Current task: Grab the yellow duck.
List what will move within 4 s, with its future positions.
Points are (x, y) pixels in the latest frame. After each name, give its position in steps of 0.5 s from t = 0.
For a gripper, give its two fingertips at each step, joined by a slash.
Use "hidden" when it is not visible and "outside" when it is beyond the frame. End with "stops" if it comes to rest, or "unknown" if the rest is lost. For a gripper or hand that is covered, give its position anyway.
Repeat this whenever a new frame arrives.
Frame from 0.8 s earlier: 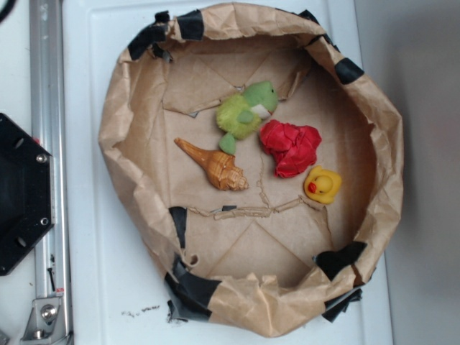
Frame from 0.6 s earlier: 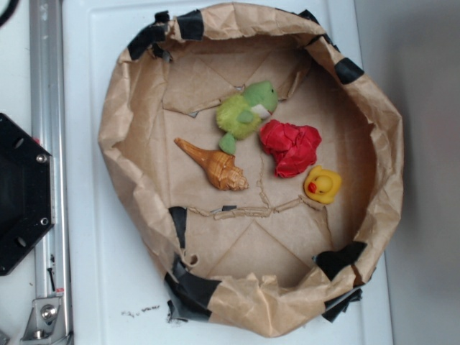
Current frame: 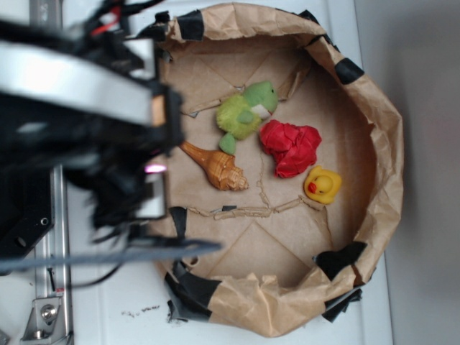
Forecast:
black robot gripper: (144, 59)/(152, 198) (248, 112)/(226, 224) (321, 151)/(280, 244) (335, 157)/(294, 247) (339, 152)/(307, 233) (334, 159)/(316, 210) (323, 150)/(312, 196) (312, 135)/(305, 185) (305, 126)/(300, 178)

